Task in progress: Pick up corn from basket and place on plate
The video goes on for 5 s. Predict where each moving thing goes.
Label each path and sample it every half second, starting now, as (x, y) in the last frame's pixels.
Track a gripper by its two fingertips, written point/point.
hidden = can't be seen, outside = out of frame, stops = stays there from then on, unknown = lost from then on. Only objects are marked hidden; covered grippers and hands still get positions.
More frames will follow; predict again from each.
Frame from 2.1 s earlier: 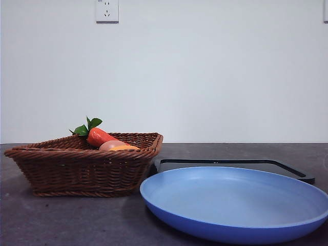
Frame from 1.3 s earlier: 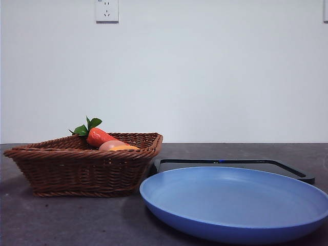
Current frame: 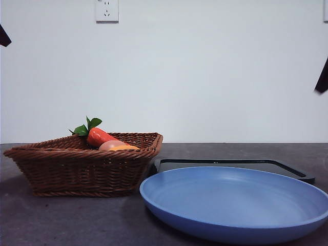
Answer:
blue plate: (235, 204) (235, 204) (236, 205) (249, 188) (271, 133) (283, 101) (284, 100) (275, 108) (261, 120) (244, 121) (244, 124)
orange-yellow corn cob: (121, 156) (121, 156) (121, 156) (121, 156) (121, 156) (121, 156) (121, 156) (130, 119) (143, 61) (216, 86) (225, 110)
left gripper: (9, 44)/(0, 73) (9, 44)/(0, 73) (10, 44)/(0, 73) (25, 45)/(4, 75) (79, 73)/(50, 93) (122, 126)/(92, 135) (134, 156)/(104, 159) (146, 120)/(115, 124) (162, 56)/(131, 64) (239, 79)/(208, 90) (245, 92)/(208, 109)
right gripper: (318, 92)/(327, 106) (289, 169)/(314, 183) (293, 191)/(304, 195) (306, 170)/(311, 173) outside outside outside outside (321, 110)/(325, 113) (298, 121)/(301, 124) (298, 122)/(301, 125)

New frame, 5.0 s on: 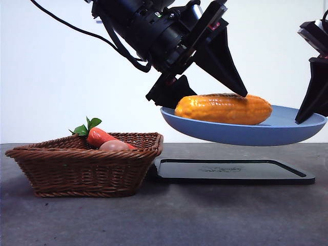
blue plate: (244, 124) (243, 120) (235, 136) (231, 161) stops
orange-yellow corn cob: (223, 110) (258, 114) (245, 131) (241, 156) stops
left gripper: (245, 95)/(208, 112) (245, 23)/(215, 55) (246, 16)/(216, 52) (246, 17)/(216, 53) (242, 19)/(213, 55) (218, 33)/(194, 62) (190, 51)/(177, 66) (175, 56)/(172, 59) (149, 48)/(147, 50) outside outside
right gripper: (298, 122)/(301, 125) (297, 113)/(301, 116) (281, 131)/(285, 134) (276, 155)/(281, 160) (280, 131)/(293, 142) (294, 74)/(311, 85) (286, 49)/(298, 60) (271, 56)/(275, 59) (255, 37)/(258, 40) (246, 18)/(248, 21) (243, 8)/(245, 11)

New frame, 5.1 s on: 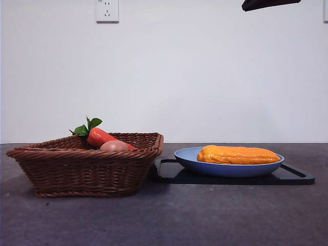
right gripper: (242, 7)/(244, 10) (242, 4)/(244, 7) (242, 4)/(244, 7) (242, 4)/(244, 7) (255, 10)/(257, 13) outside outside outside outside outside outside

